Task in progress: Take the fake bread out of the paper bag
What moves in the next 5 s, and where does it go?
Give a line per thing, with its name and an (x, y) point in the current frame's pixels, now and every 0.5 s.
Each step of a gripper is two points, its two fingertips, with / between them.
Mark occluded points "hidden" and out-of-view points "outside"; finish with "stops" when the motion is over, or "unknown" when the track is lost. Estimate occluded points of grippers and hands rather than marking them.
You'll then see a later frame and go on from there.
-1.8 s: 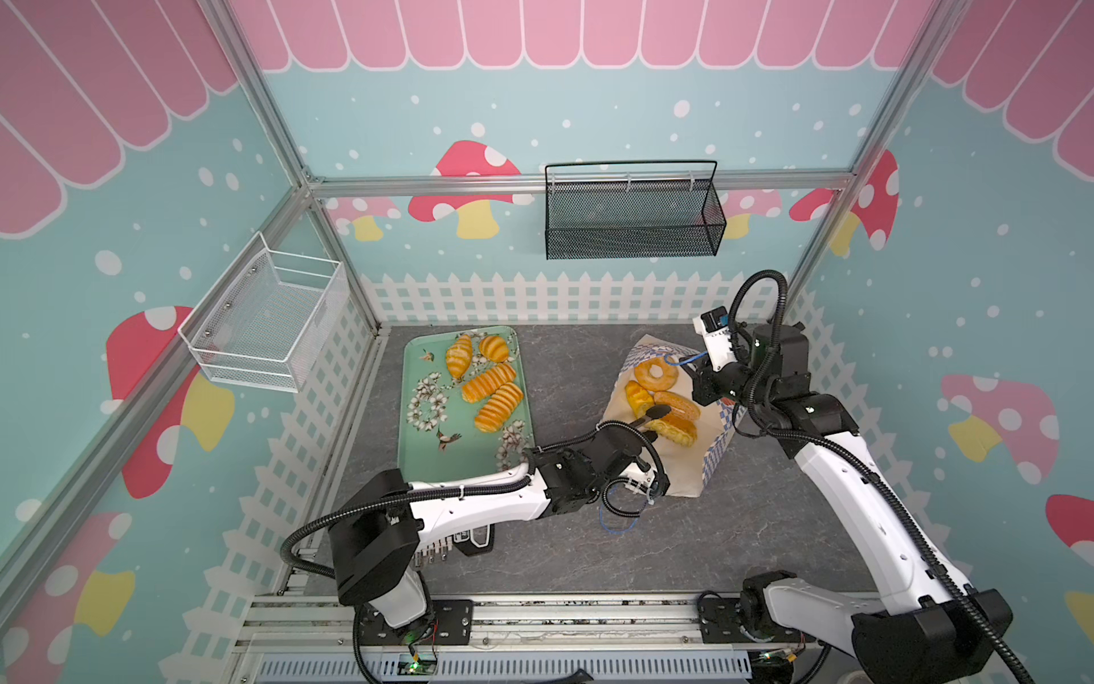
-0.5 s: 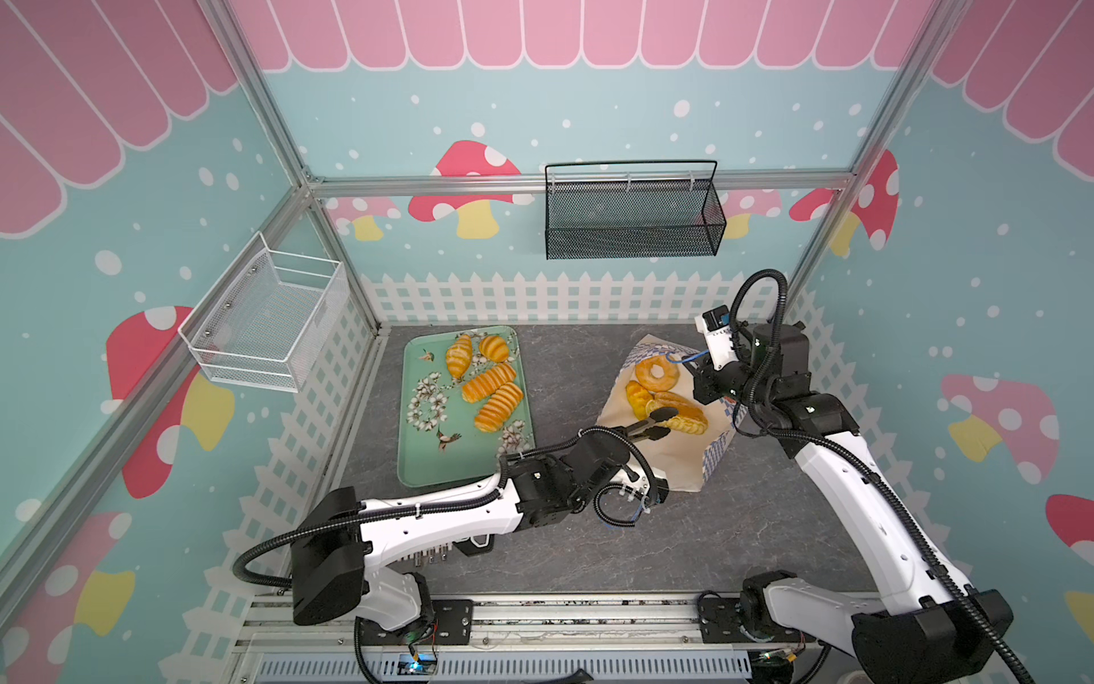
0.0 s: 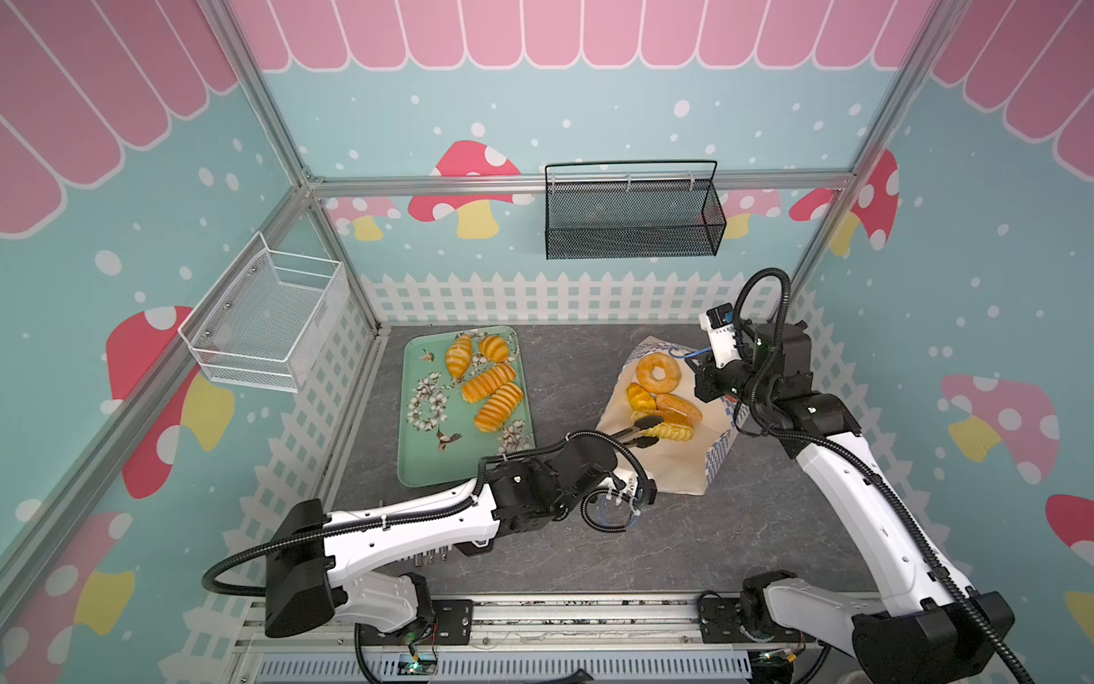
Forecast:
long ridged bread: (665, 427) (650, 414) (617, 381) (575, 366) (534, 392) (522, 424) (512, 433) stops
yellow croissant: (641, 400) (641, 409) (639, 410) (639, 411) (638, 414) (639, 420) stops
robot's left gripper: (608, 440)/(606, 451) (572, 438)/(573, 451) (524, 433)/(531, 447) (486, 431)/(497, 441) (474, 441)/(486, 444) (464, 457)/(474, 455) (450, 466)/(459, 460) (446, 469)/(454, 463) (436, 466)/(445, 460) stops
robot's right gripper: (685, 356)/(686, 356) (688, 351)/(688, 351) (687, 343)/(687, 343) (689, 340)/(689, 340) (701, 341)/(701, 341) stops

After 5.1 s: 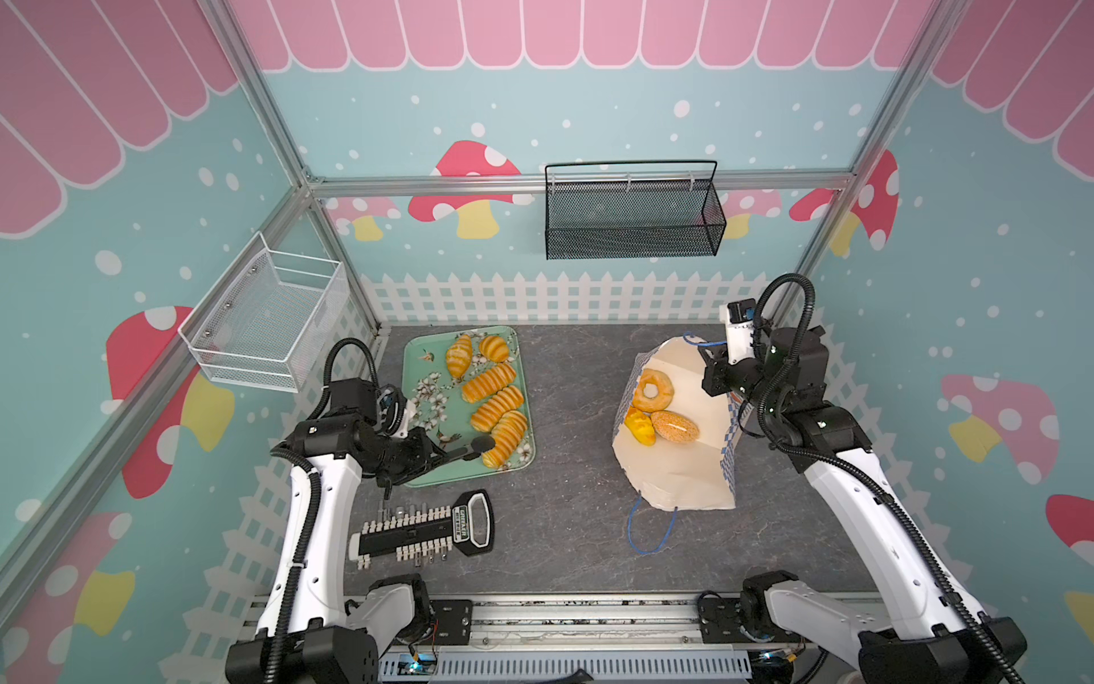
robot's left gripper: (435, 464)/(444, 459) (427, 454)/(439, 449) (415, 446)/(430, 440) (463, 409)/(475, 409) (555, 425)/(564, 436) (630, 446)/(640, 457) (641, 446)/(650, 455) (655, 456)/(665, 466) (646, 455)/(661, 470) (639, 455)/(653, 469) (620, 452)/(631, 462)

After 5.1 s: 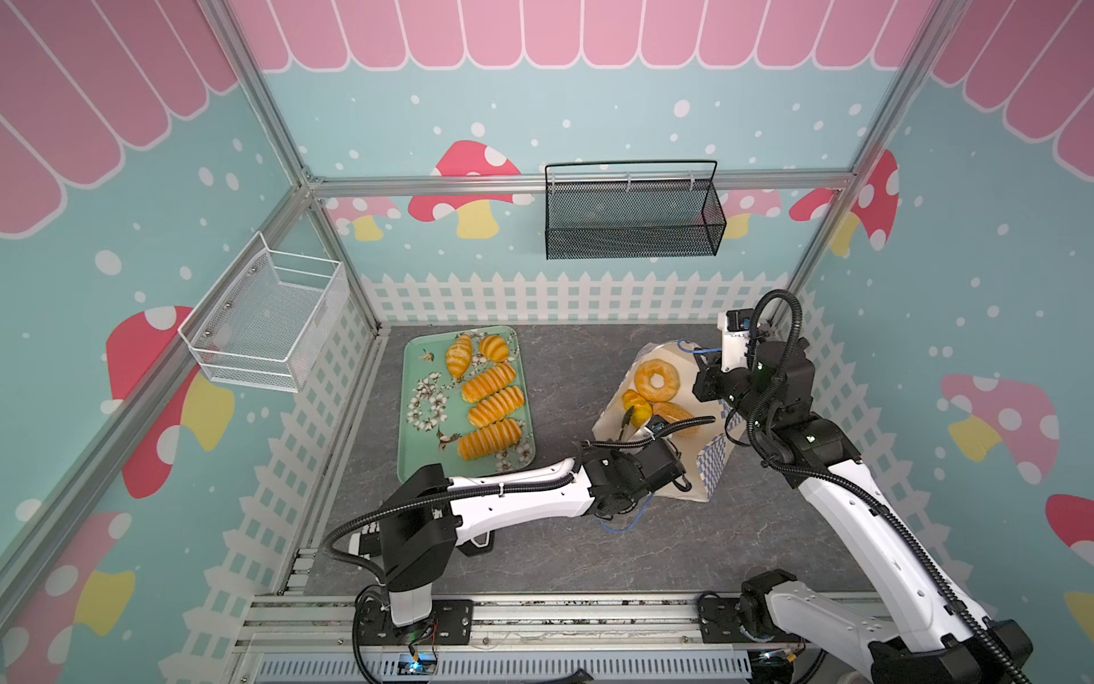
yellow croissant: (636, 409) (644, 417) (653, 443) (662, 434) (670, 426) (667, 424) (660, 430) (648, 417) (646, 411) (654, 413) (654, 416)
robot's left gripper: (618, 450)/(629, 459) (619, 450)/(629, 459) (614, 479)/(623, 489) (637, 457)/(646, 467) (624, 471)/(632, 481) (621, 465)/(634, 478) (618, 459)/(632, 470) (612, 446)/(630, 455) (604, 440)/(622, 445) (622, 439)/(637, 443) (629, 438)/(642, 441)
robot's right gripper: (694, 350)/(695, 350) (690, 350)/(690, 350) (689, 350)/(689, 350) (688, 350)/(689, 350) (688, 350)/(689, 350) (688, 350)/(688, 350) (686, 350)/(687, 350) (685, 350)/(685, 350) (679, 354)/(680, 354) (675, 358)/(676, 358) (669, 361)/(669, 361)

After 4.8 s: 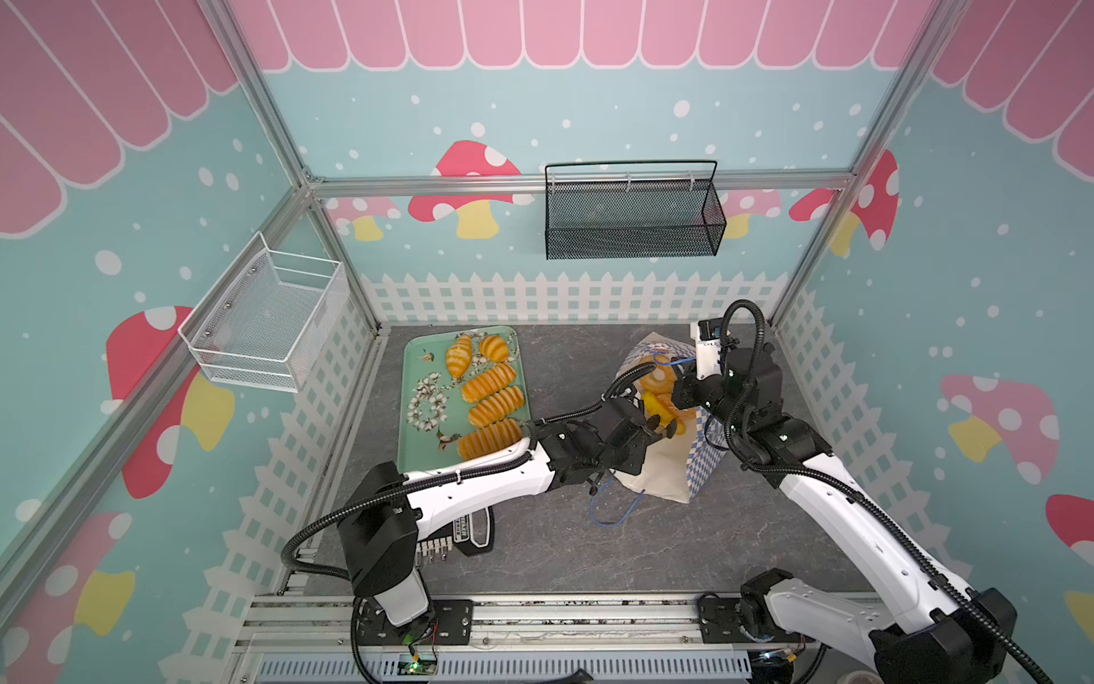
yellow croissant: (658, 414) (648, 419) (646, 416) (651, 414) (656, 416) (656, 397) (625, 401) (550, 366) hidden hidden (421, 345)
checkered paper bag: (667, 417) (660, 417) (658, 417) (659, 416) (660, 416) (658, 417) (655, 413) (653, 403) (656, 404) (656, 400) (656, 393)
robot's left gripper: (631, 442)/(644, 446) (612, 431)/(627, 432) (609, 433)/(623, 431) (620, 443)/(633, 440) (623, 439)/(633, 436) (607, 427)/(618, 428) (558, 435)/(569, 441) (493, 414)/(506, 420) (421, 397)/(435, 399) (430, 362)/(441, 366) (433, 350)/(442, 354)

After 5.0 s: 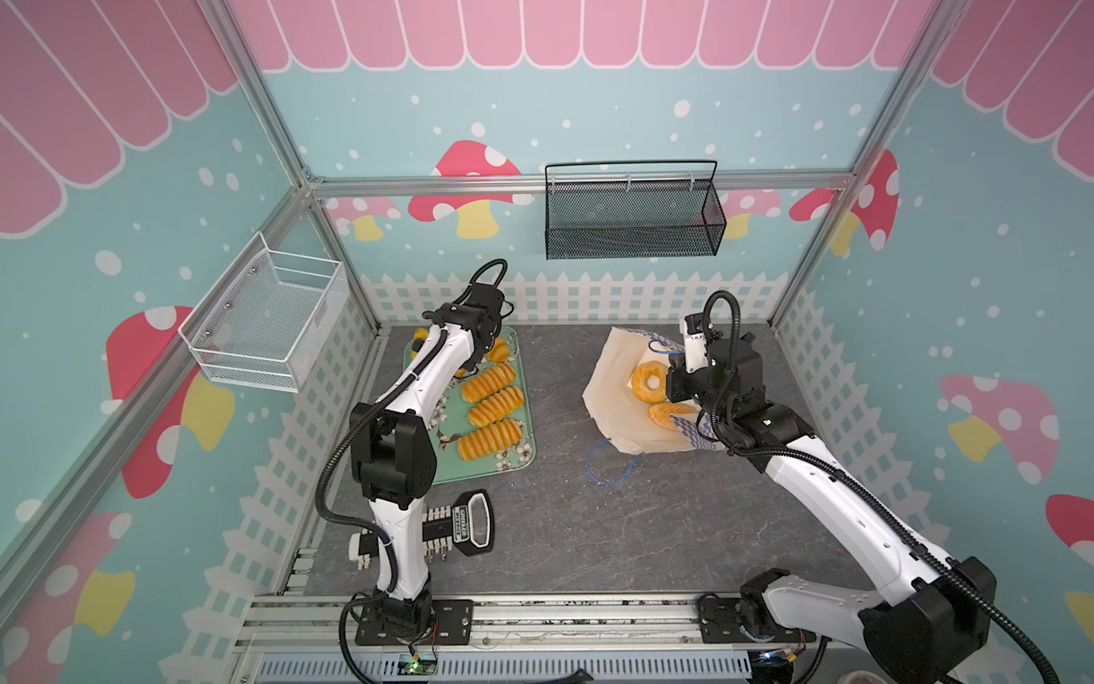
ring-shaped bread: (651, 381) (651, 381) (651, 381) (651, 381) (650, 381) (647, 384) (643, 389) (641, 390) (636, 399) stops
checkered paper bag: (656, 393) (658, 393) (658, 395) (657, 396) (655, 401) (658, 410) (661, 420) (662, 424) (663, 430) stops
robot's left gripper: (433, 350)/(442, 354) (438, 355)/(446, 360) (439, 358)/(452, 364) (433, 351)/(448, 357) (436, 354)/(450, 358) (469, 359)/(483, 365) (524, 425)/(532, 438) (590, 453)/(594, 468) (618, 440)/(620, 453) (626, 428)/(629, 447) (624, 427)/(627, 445)

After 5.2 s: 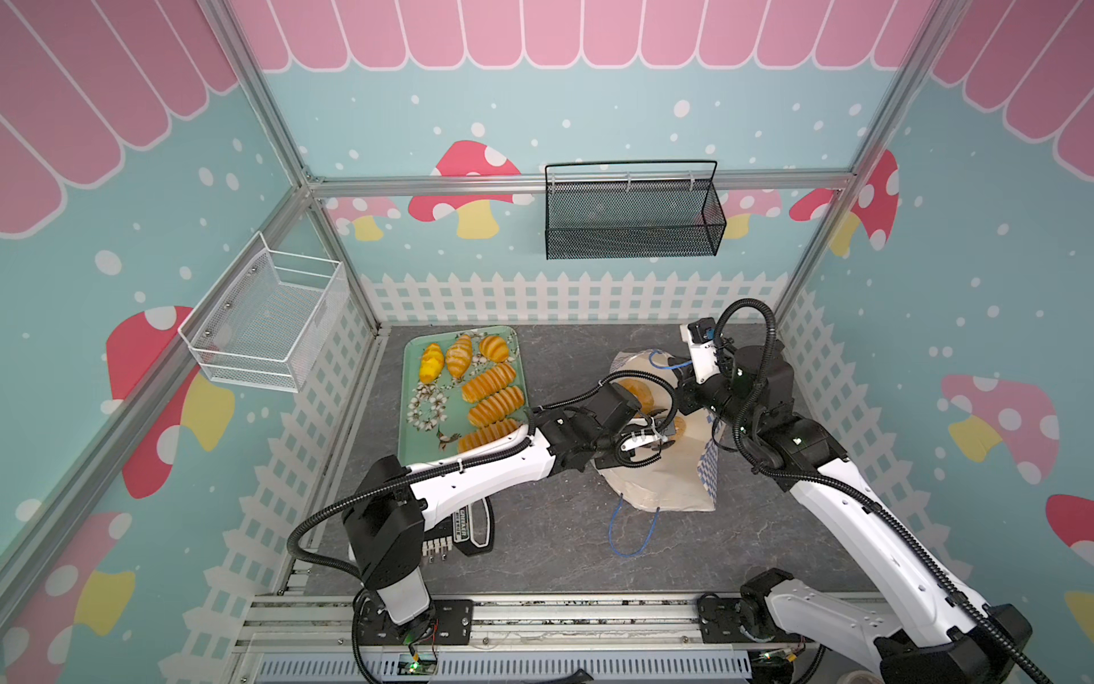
oval bread roll: (663, 427) (665, 427) (667, 421) (656, 412) (635, 400) (596, 381) (521, 367) (453, 393) (439, 386) (445, 382) (450, 393)
robot's left gripper: (627, 425)/(630, 443) (628, 428)/(632, 444) (627, 427)/(630, 440) (609, 420)/(613, 434) (555, 430)/(561, 445) (523, 431)/(532, 444) (462, 402)/(474, 406) (415, 427)/(425, 422) (406, 421)/(413, 414) (413, 421)/(420, 414) (417, 433)/(422, 426)

